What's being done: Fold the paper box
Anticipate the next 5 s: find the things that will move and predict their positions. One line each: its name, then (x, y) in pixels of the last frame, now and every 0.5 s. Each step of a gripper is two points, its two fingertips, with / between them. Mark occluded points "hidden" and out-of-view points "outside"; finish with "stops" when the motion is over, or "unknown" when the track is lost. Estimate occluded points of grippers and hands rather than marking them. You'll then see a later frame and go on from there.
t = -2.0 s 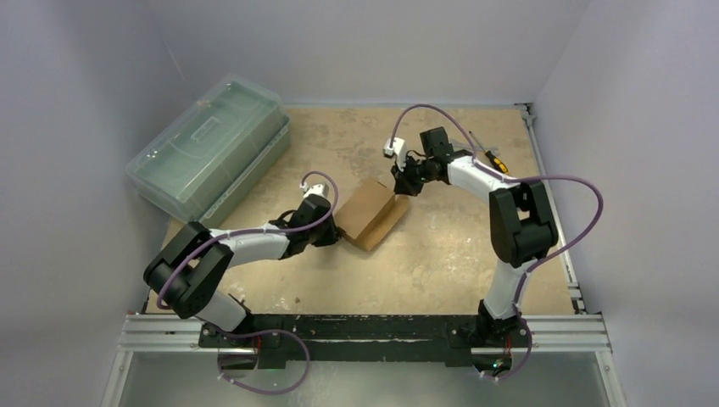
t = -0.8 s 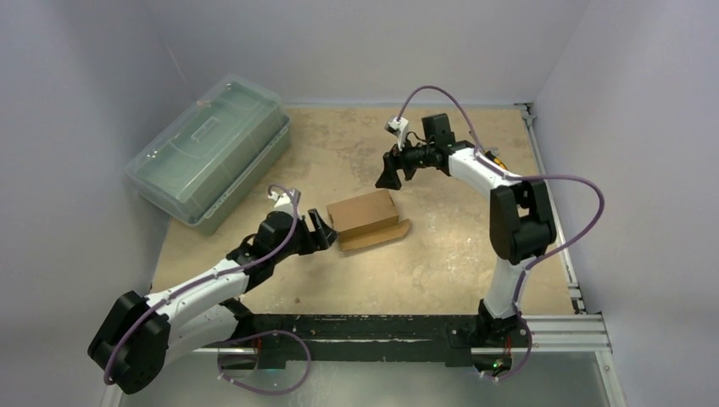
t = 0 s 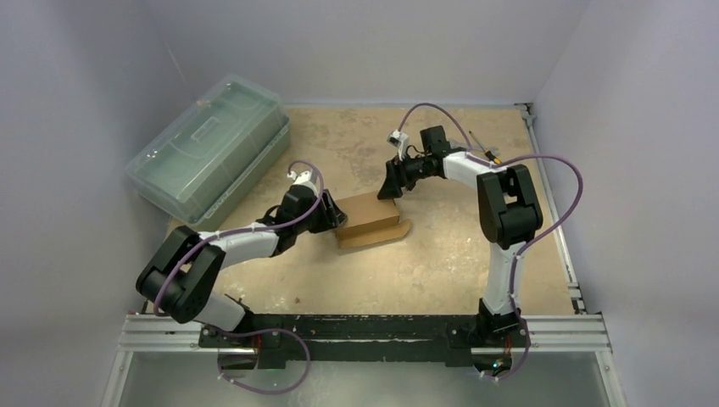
robot's left gripper: (332, 219)/(344, 216) (335, 199)/(346, 198) (309, 184)/(334, 189) (362, 240)/(381, 263) (365, 241)/(380, 260) (383, 239)/(394, 252) (387, 243)/(393, 251) (388, 243)/(392, 249) (389, 245)/(389, 245) (381, 247)/(381, 248) (374, 247)/(378, 251)
robot's right gripper: (378, 197)/(386, 188) (390, 214)/(400, 205) (405, 203)/(417, 182) (400, 216)/(406, 190) (403, 212)/(413, 187) (403, 212)/(413, 188) (404, 212)/(414, 188) (404, 211)/(415, 188) (404, 211)/(415, 188) (402, 213)/(413, 191) (395, 209)/(406, 194)

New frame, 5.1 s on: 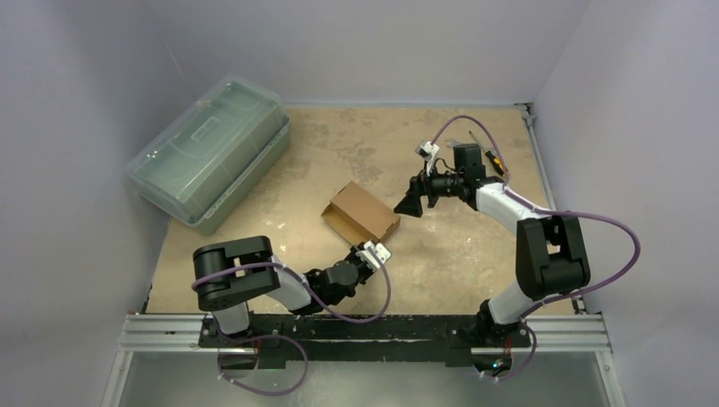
robot's right gripper: (394, 209)/(406, 193) (394, 208)/(405, 193) (393, 209)/(405, 195) (393, 210)/(404, 196) (393, 211)/(404, 197) (393, 211)/(404, 197) (391, 214)/(402, 201) (388, 218)/(398, 207) (386, 221)/(394, 213) stops

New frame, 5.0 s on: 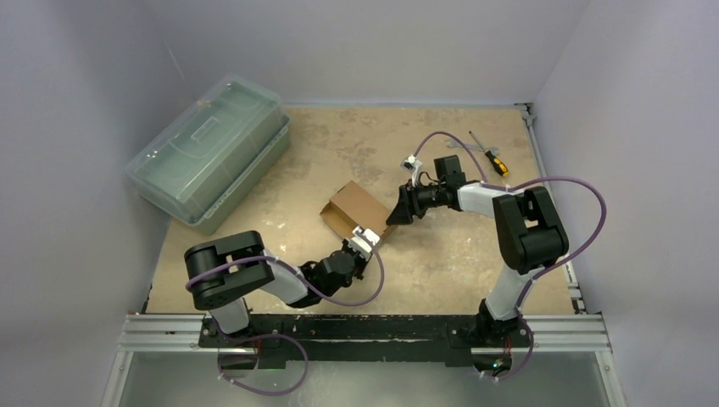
robot's left gripper: (370, 247)/(372, 248) (372, 245)/(373, 246) (375, 238)/(376, 239) (372, 233)/(379, 237) (342, 240)/(354, 241) (347, 265)/(348, 265) (384, 243)/(384, 242) (379, 243)/(380, 243) (326, 243)/(345, 239) (315, 233)/(334, 218) (329, 220)/(342, 206)
robot's right gripper: (386, 222)/(392, 216) (386, 220)/(391, 215) (385, 219)/(389, 214) (384, 221)/(388, 216) (383, 224)/(389, 217) (383, 224)/(390, 217) (383, 222)/(389, 215) (383, 225)/(390, 217) (382, 228)/(392, 216) (389, 218)/(397, 198) (391, 220)/(398, 198)

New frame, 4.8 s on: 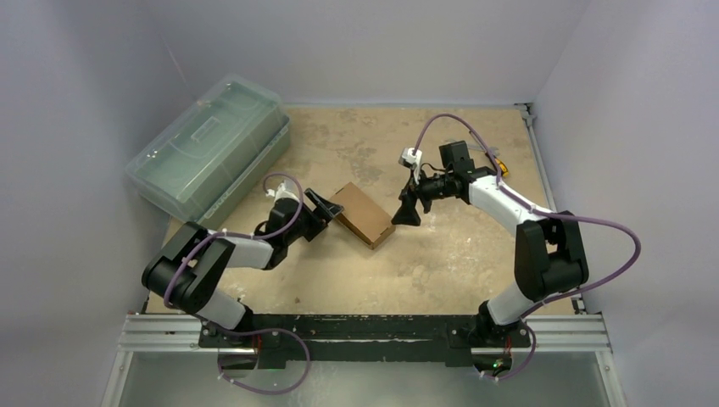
brown cardboard box: (362, 215) (362, 215) (367, 216) (371, 217) (369, 218) (361, 223) (368, 223) (373, 226) stops
robot's left gripper: (326, 222)/(341, 207) (330, 213)/(339, 203) (339, 207)/(340, 206) (327, 219)/(329, 218) (339, 218)/(339, 218) (345, 209)/(346, 209) (324, 224)/(327, 224) (344, 199)/(345, 198) (330, 211)/(332, 211) (346, 271)/(347, 271) (374, 259)/(375, 259)
robot's right gripper: (391, 221)/(398, 199) (388, 218)/(396, 199) (387, 216)/(396, 197) (387, 203)/(399, 189) (382, 198)/(384, 196) (381, 214)/(383, 210) (391, 198)/(396, 194) (377, 206)/(381, 202) (398, 191)/(407, 182) (406, 223)/(408, 219) (398, 228)/(401, 224)

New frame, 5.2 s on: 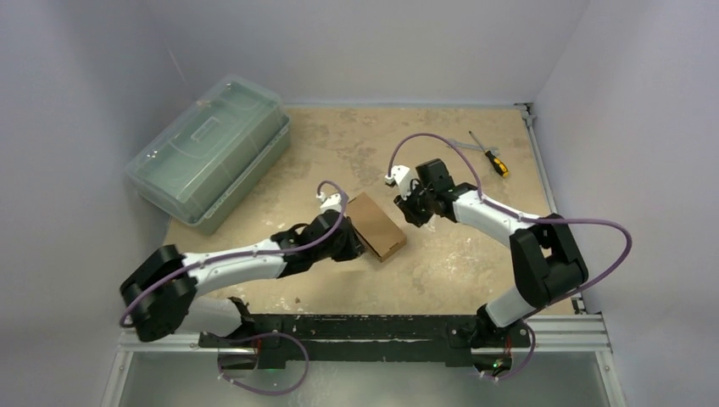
brown cardboard box: (375, 227) (375, 227) (377, 223) (377, 223) (377, 223) (379, 223) (381, 222) (384, 221) (387, 219) (390, 218) (392, 215)
robot's left gripper: (365, 249)/(366, 249) (345, 253)/(346, 253) (353, 242)/(355, 242) (332, 249)/(336, 249) (348, 248)/(349, 247) (353, 245)/(354, 245) (352, 245)/(358, 243) (358, 244)/(374, 238) (366, 234)/(380, 226) (370, 230)/(381, 219) (376, 223)/(384, 210)
robot's right gripper: (406, 220)/(411, 214) (405, 225)/(409, 218) (410, 215)/(419, 204) (406, 208)/(420, 180) (394, 219)/(407, 207) (391, 220)/(400, 216) (396, 218)/(400, 217) (401, 216)/(404, 215) (404, 214)/(407, 214) (408, 212)/(410, 213) (411, 210)/(414, 211)

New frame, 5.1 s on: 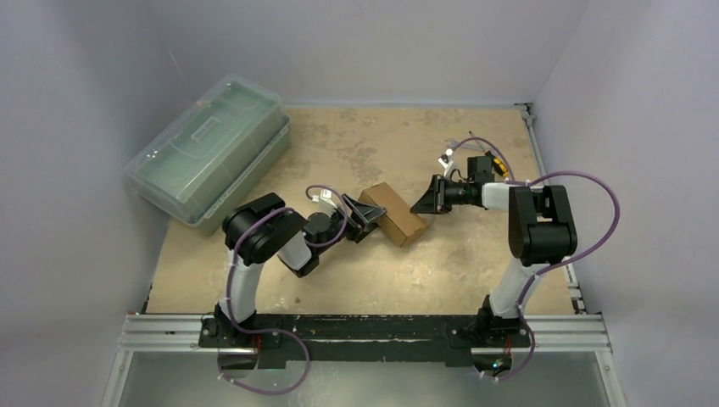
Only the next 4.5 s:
brown cardboard box: (392, 214) (389, 213) (386, 213) (368, 205) (340, 194) (348, 196) (356, 209) (358, 216) stops
robot's left gripper: (377, 222)/(385, 209) (380, 221)/(385, 213) (375, 221)/(381, 213) (353, 199)/(366, 196) (323, 177)/(339, 182) (347, 188)/(357, 198) (357, 198)/(374, 216) (367, 204)/(393, 223) (276, 181)/(302, 175) (259, 152)/(289, 152)
robot's right gripper: (411, 210)/(414, 210) (410, 211)/(415, 212) (412, 207)/(424, 203) (424, 196)/(439, 182) (428, 195)/(444, 182) (435, 193)/(451, 180) (439, 193)/(456, 181) (445, 196)/(461, 182) (471, 169)/(502, 154) (499, 128)/(541, 122)

